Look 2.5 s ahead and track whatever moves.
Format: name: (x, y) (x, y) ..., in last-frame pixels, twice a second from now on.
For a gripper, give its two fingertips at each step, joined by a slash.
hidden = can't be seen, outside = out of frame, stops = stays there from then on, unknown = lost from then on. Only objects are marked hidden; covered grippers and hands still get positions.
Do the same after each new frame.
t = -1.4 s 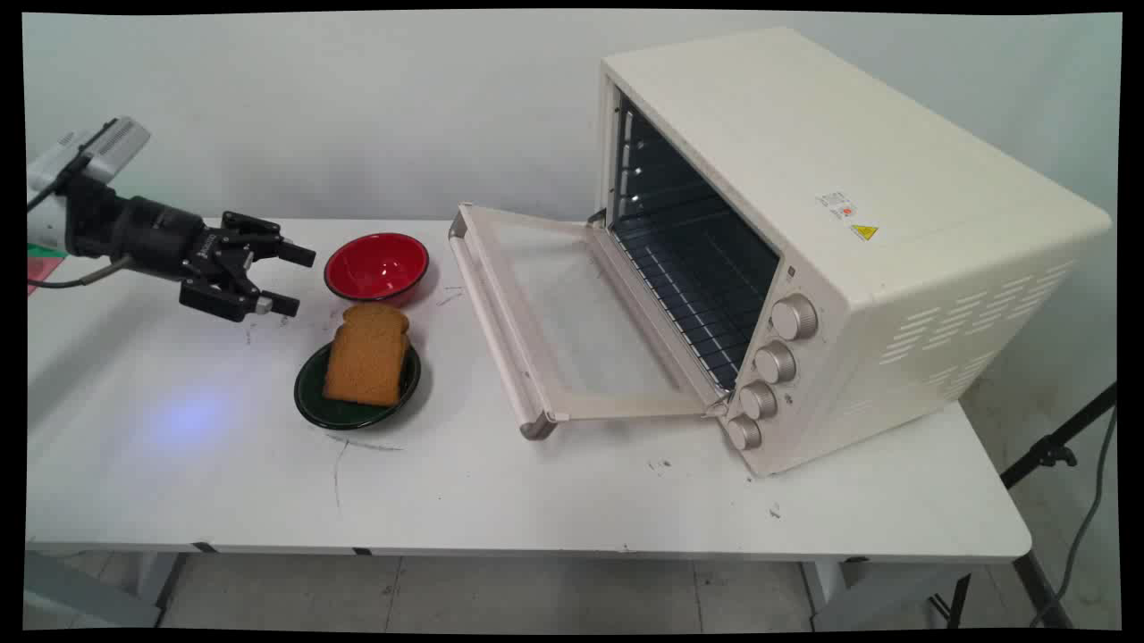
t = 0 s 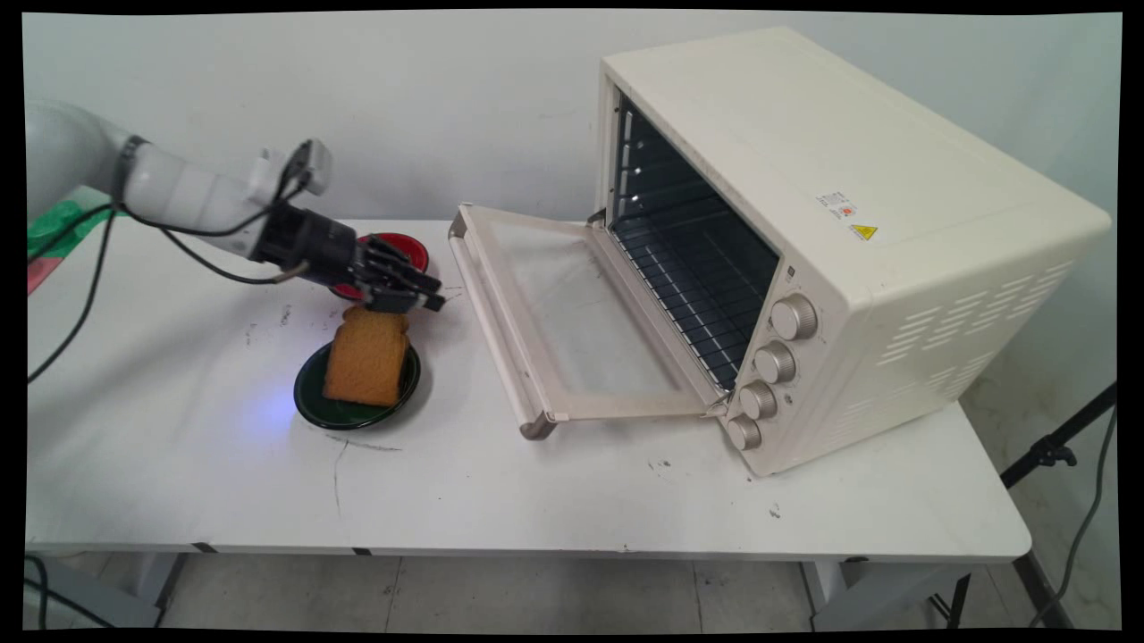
glass oven door: (579, 321) (579, 321) (579, 321) (581, 318) (586, 305) (598, 290)
black robot gripper: (443, 304)/(440, 284) (465, 312)/(462, 295) (486, 320)/(484, 305) (505, 321)/(503, 310) (517, 295)/(513, 286) (532, 255)/(530, 246)

